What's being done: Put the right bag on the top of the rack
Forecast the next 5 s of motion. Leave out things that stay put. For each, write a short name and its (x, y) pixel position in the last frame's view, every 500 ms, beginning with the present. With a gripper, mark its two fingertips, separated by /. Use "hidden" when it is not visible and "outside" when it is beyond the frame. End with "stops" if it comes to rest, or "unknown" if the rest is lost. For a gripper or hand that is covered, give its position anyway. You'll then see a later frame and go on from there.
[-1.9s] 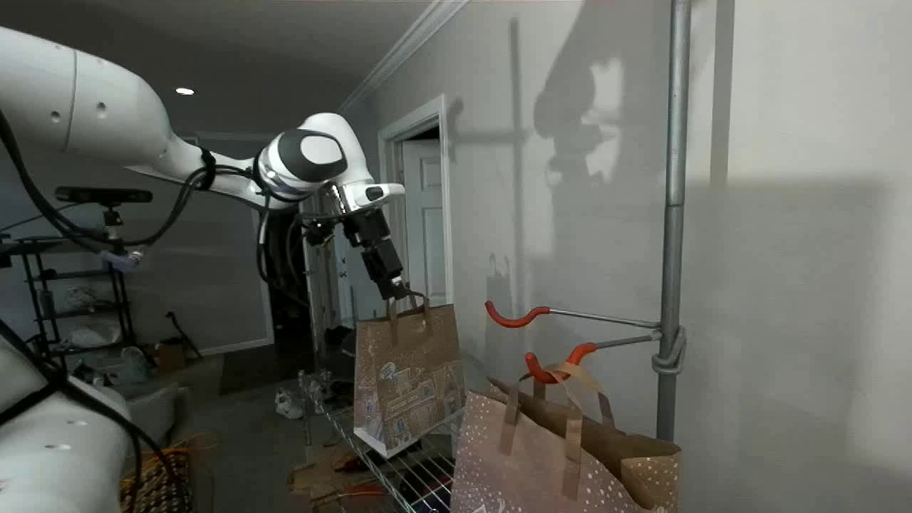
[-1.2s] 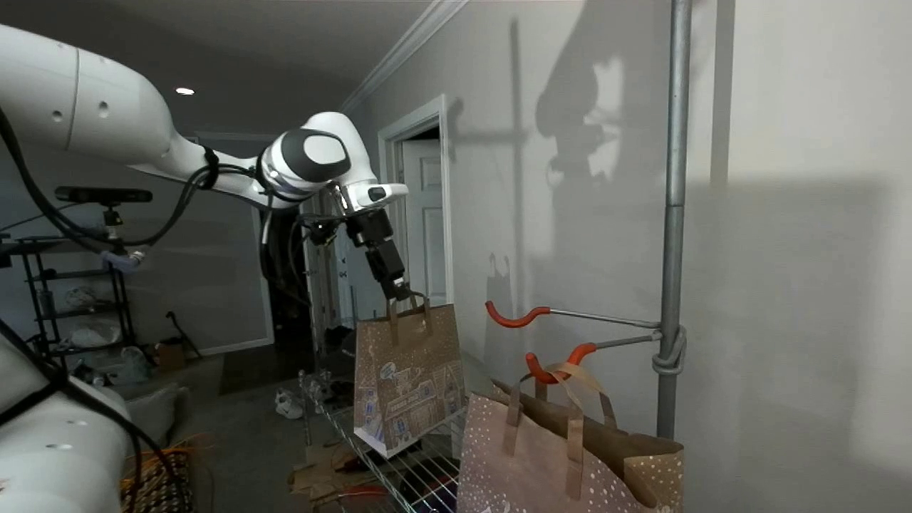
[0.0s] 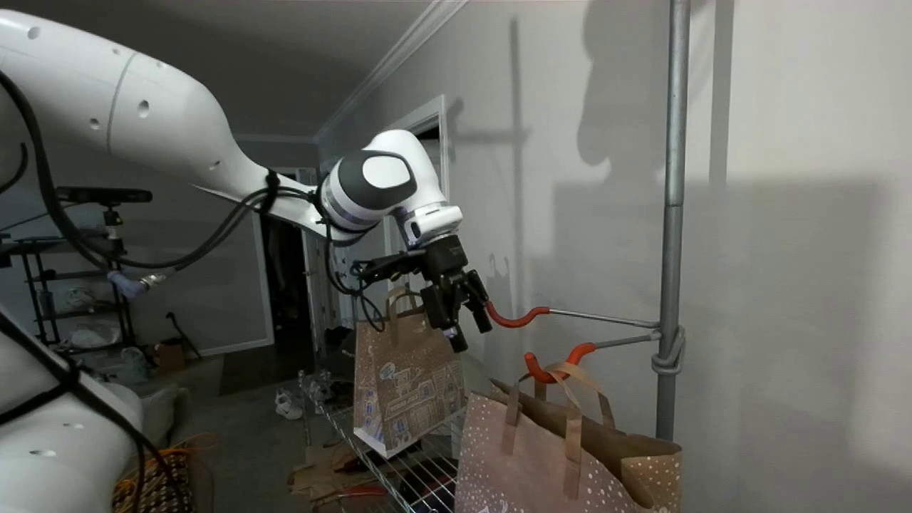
gripper: (463, 350)/(486, 332) (462, 351)/(487, 333) (464, 340)/(489, 323) (496, 341)/(525, 329) (496, 367)/(529, 359) (508, 391)/(544, 378) (527, 371)/(564, 354) (527, 372)/(564, 355) (529, 386)/(563, 371) (544, 387)/(559, 380) (553, 380)/(554, 380)

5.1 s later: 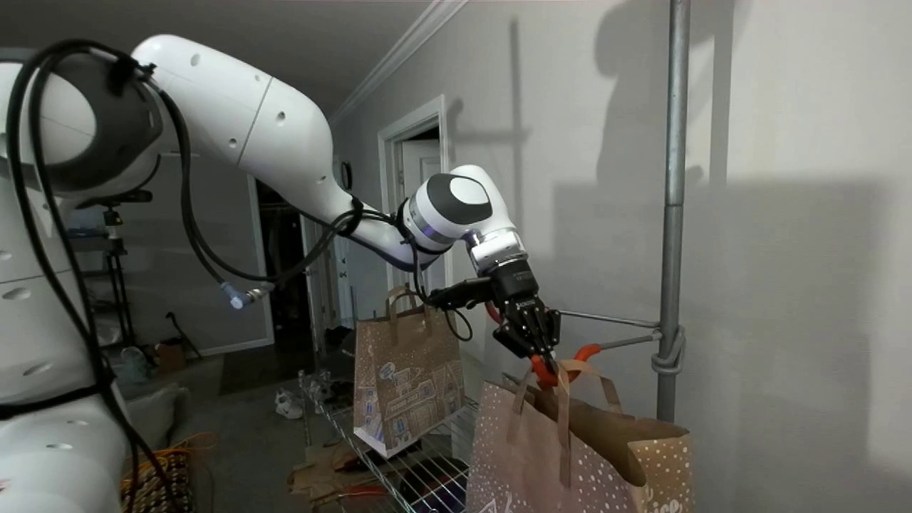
brown paper bag with white snow dots: (569, 459) (561, 454) (537, 450) (503, 452) (467, 453) (442, 441) (440, 412) (429, 401) (424, 385) (438, 379) (445, 385)
gripper: (553, 380)/(554, 380) (542, 368)/(543, 367) (522, 359)/(523, 359) (504, 355)/(505, 355) (464, 392)/(465, 392) (440, 347)/(441, 347) (440, 308)/(440, 307) (436, 299)/(436, 299) (427, 289)/(427, 289) (440, 283)/(440, 283) (454, 282)/(453, 282)

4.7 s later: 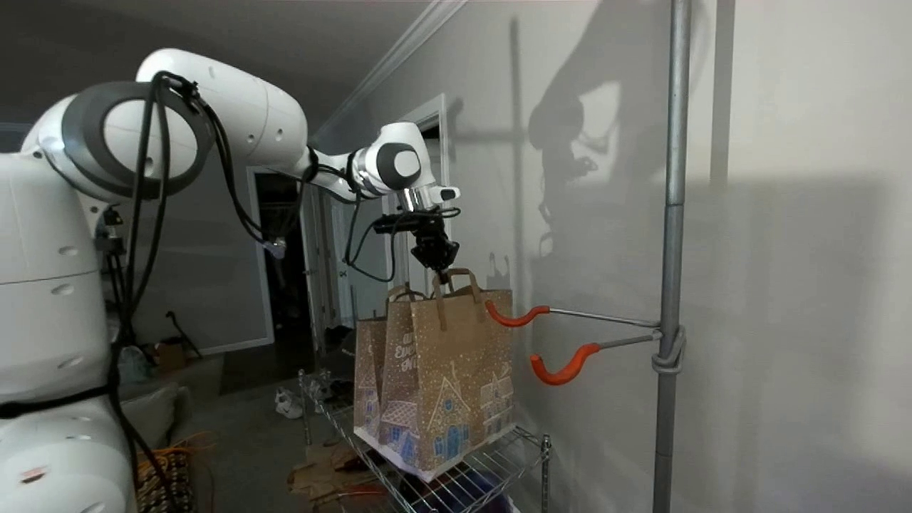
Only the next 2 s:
brown paper bag with white snow dots: (445, 378) (445, 389) (445, 399) stops
gripper: (445, 283)/(444, 283) (457, 283)/(456, 283) (464, 290)/(451, 290) (476, 287)/(450, 286) (478, 283)/(450, 282)

